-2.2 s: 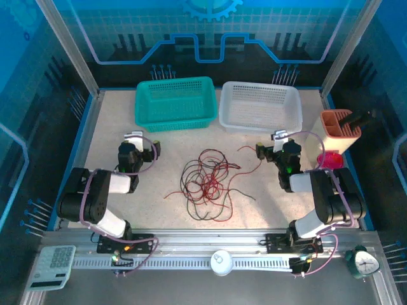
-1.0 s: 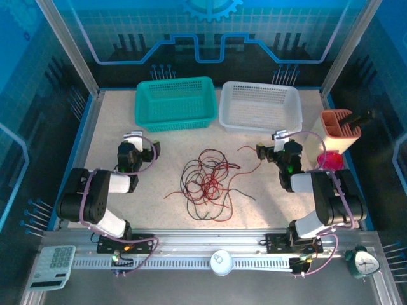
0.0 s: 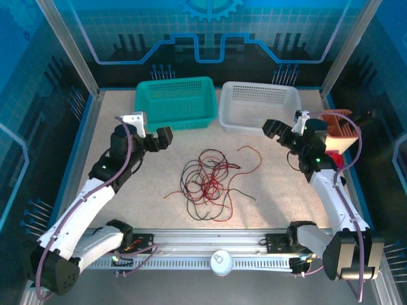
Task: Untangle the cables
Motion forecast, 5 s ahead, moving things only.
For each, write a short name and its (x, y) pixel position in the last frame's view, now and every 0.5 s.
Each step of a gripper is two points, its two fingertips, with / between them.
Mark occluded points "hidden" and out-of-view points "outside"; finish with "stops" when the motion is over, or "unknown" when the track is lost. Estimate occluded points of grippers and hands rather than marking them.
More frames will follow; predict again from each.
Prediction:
red cable: (237, 180) (237, 180) (237, 180) (237, 180) (237, 180) (237, 179) (229, 168) (218, 155) (214, 144) (216, 125) (218, 105)
robot's left gripper: (145, 130)/(168, 129) (153, 164)/(172, 156) (154, 168)/(173, 158) (177, 157)/(198, 154) (191, 156)/(212, 156) (192, 155)/(213, 156) (192, 152)/(213, 152) (181, 136)/(198, 126) (186, 123)/(198, 114) (195, 128)/(207, 127) (199, 129)/(210, 129)
robot's right gripper: (266, 123)/(281, 131) (225, 163)/(240, 161) (210, 173)/(221, 169) (257, 152)/(266, 154) (257, 157)/(264, 160) (257, 161)/(259, 162) (242, 144)/(243, 144) (225, 131)/(225, 131) (222, 121)/(222, 121) (227, 103)/(227, 103) (229, 86)/(230, 86)

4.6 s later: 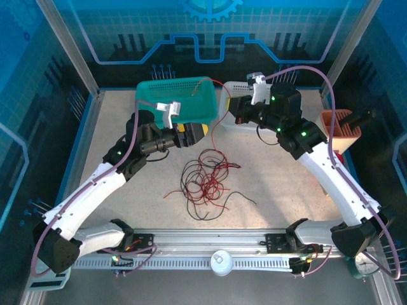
red cable: (217, 121) (218, 102) (240, 71) (252, 65) (248, 93) (257, 109) (258, 114) (259, 119) (259, 121) stops
robot's left gripper: (196, 128)/(207, 128) (198, 128)/(210, 129) (192, 130)/(206, 130) (193, 131)/(208, 131) (197, 133)/(211, 132) (197, 133)/(211, 132) (196, 133)/(211, 132) (194, 135)/(210, 134) (184, 147)/(202, 143) (183, 147)/(201, 142) (186, 145)/(204, 141)
robot's right gripper: (228, 100)/(228, 100) (231, 80)/(231, 80) (255, 54)/(255, 54) (264, 46)/(265, 46) (257, 78)/(257, 77) (265, 103)/(266, 103) (266, 109)/(277, 113) (260, 93)/(274, 97) (230, 143)/(242, 143) (250, 172)/(263, 173) (254, 195)/(268, 197)

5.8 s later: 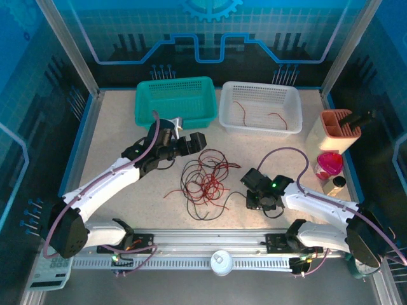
black cable: (214, 201) (211, 193) (208, 184) (206, 159) (209, 137) (209, 129) (209, 126) (210, 124) (209, 116) (206, 98) (204, 83)
black cable: (200, 179) (200, 178) (200, 178) (199, 177) (197, 176) (197, 176) (197, 176) (198, 175) (197, 173) (196, 170) (195, 168)
red cable: (195, 186) (195, 186) (195, 185) (195, 179) (195, 177) (195, 177) (196, 176) (196, 174) (197, 172) (197, 169) (198, 166)
robot's left gripper: (187, 145)/(205, 141) (187, 145)/(205, 141) (188, 145)/(206, 140) (193, 146)/(209, 143) (195, 139)/(209, 140) (200, 133)/(213, 135) (212, 129)/(220, 131) (216, 124)/(216, 124) (209, 97)/(209, 97) (210, 80)/(210, 80) (211, 62)/(211, 62)
robot's right gripper: (251, 203)/(258, 204) (251, 198)/(252, 198) (232, 154)/(232, 154) (225, 127)/(225, 127) (225, 104)/(226, 104) (225, 95)/(225, 95) (228, 86)/(228, 86) (236, 95)/(236, 95) (232, 122)/(232, 123) (227, 127)/(237, 128) (208, 148)/(221, 144)

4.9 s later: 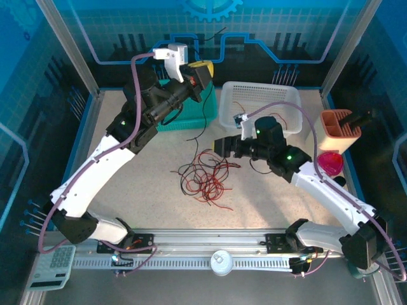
black cable: (204, 83) (205, 83) (205, 80) (197, 78) (183, 80) (165, 74) (150, 65) (154, 67) (159, 80) (169, 91) (177, 96)
robot's left gripper: (211, 64)/(211, 64) (212, 62)/(213, 62) (212, 58)/(212, 59) (203, 47)/(203, 47) (176, 44)/(176, 44) (158, 42)/(158, 42) (144, 42)/(144, 42) (155, 46)/(155, 46) (163, 53)/(163, 53) (176, 78)/(176, 78) (184, 93)/(184, 93)
robot's right gripper: (213, 144)/(225, 141) (194, 154)/(206, 147) (188, 155)/(198, 150) (196, 155)/(196, 155) (203, 157)/(204, 157) (208, 157)/(208, 157) (211, 158)/(211, 158) (210, 159)/(210, 159) (209, 161)/(209, 161) (209, 161)/(209, 161) (207, 158)/(208, 158)

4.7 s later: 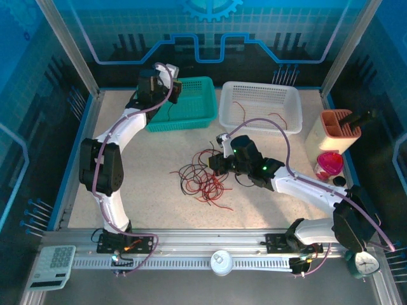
black cable: (174, 94) (179, 98) (184, 102) stops
black cable: (198, 168) (198, 166) (197, 165) (195, 148) (197, 128) (200, 119) (203, 115) (205, 111) (206, 110) (204, 105) (202, 100)
red cable: (199, 166) (199, 166) (198, 166) (200, 164) (201, 163) (202, 163) (204, 162) (205, 162) (212, 156) (209, 150) (205, 147)
robot's left gripper: (180, 84)/(180, 84) (183, 95)/(187, 96) (179, 92)/(188, 94) (164, 91)/(177, 92) (184, 118)/(194, 120) (193, 114)/(204, 121) (198, 109)/(206, 115) (204, 113)/(208, 115) (204, 106)/(205, 106) (202, 92)/(203, 93) (201, 90)/(201, 90)
robot's right gripper: (208, 160)/(209, 160) (206, 157)/(206, 157) (205, 155)/(205, 155) (194, 131)/(194, 131) (198, 104)/(199, 104) (206, 99)/(206, 99) (206, 94)/(207, 94) (206, 90)/(206, 90) (220, 95)/(221, 95) (220, 113)/(229, 111) (225, 129)/(237, 129)

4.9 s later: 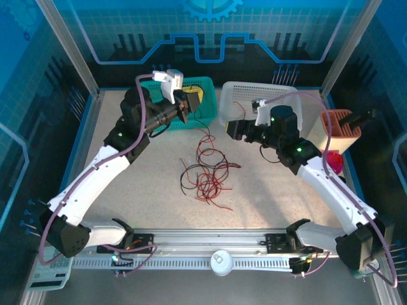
black cable: (202, 100) (200, 97) (196, 93) (193, 88) (190, 90) (192, 94) (194, 93) (192, 88) (181, 84) (164, 84) (146, 84)
red cable: (205, 146) (205, 150) (203, 149) (203, 140) (213, 127) (219, 129) (234, 126) (245, 123) (254, 121) (258, 119) (261, 117)
robot's left gripper: (201, 90)/(202, 91) (199, 85)/(200, 85) (197, 81)/(198, 81) (192, 73)/(193, 73) (186, 74)/(187, 74) (187, 78)/(187, 79) (182, 76)/(183, 76) (176, 68)/(176, 68) (145, 57)/(146, 57) (123, 66)/(123, 66) (100, 70)/(100, 70)
robot's right gripper: (227, 124)/(240, 124) (212, 143)/(225, 142) (209, 151)/(220, 150) (212, 139)/(213, 139) (224, 118)/(225, 118) (233, 114)/(234, 114) (252, 111)/(252, 111) (268, 111)/(268, 111) (283, 110)/(284, 110) (295, 114)/(296, 114) (316, 119)/(316, 119)

